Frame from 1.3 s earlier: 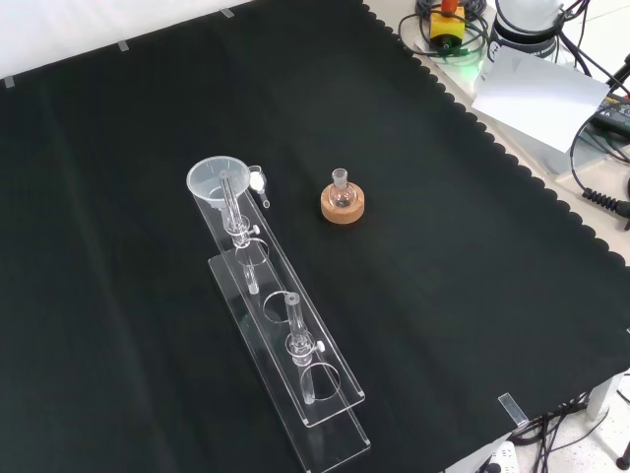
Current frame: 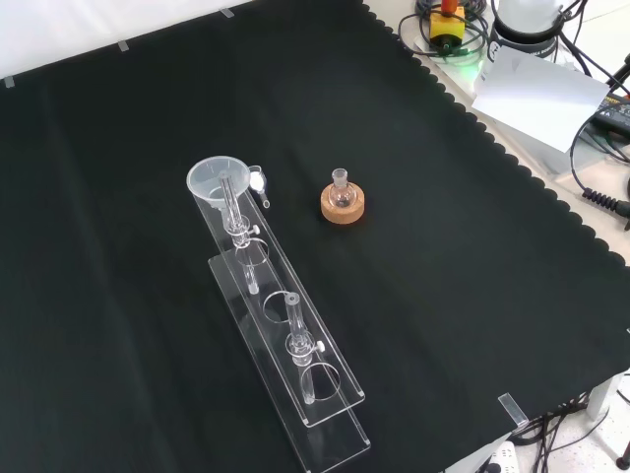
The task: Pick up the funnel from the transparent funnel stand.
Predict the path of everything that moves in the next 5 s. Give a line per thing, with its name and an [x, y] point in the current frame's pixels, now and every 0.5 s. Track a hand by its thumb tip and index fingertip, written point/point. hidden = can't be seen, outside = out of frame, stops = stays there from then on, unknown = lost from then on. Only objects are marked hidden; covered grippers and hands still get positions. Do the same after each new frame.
white five-fingered robot hand: outside outside [252, 48]/[193, 45] [241, 96]/[175, 91] [256, 134]/[172, 122] [266, 146]/[176, 143] [276, 158]/[179, 163] [279, 167]/[178, 176] [275, 173]/[170, 180] [275, 184]/[172, 194] [275, 187]/[173, 197]

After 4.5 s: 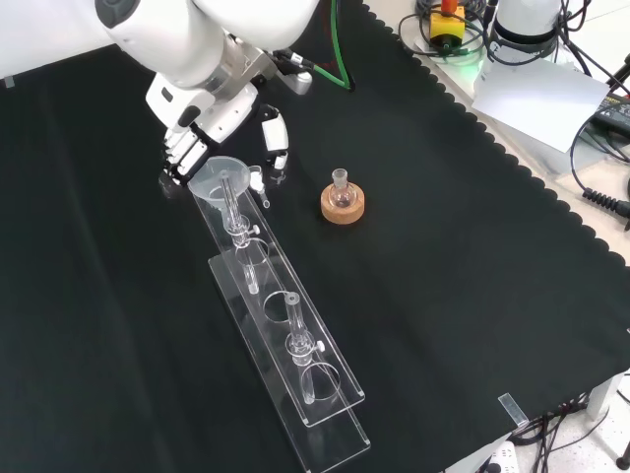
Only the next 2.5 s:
translucent plastic funnel: [219, 184] [219, 184] [219, 184] [224, 182] [233, 169] [238, 154]
white five-fingered robot hand: [275, 184]/[172, 194] [275, 187]/[173, 197] [270, 190]/[173, 199] [268, 190]/[179, 197] [274, 178]/[192, 182] [282, 163]/[194, 168]

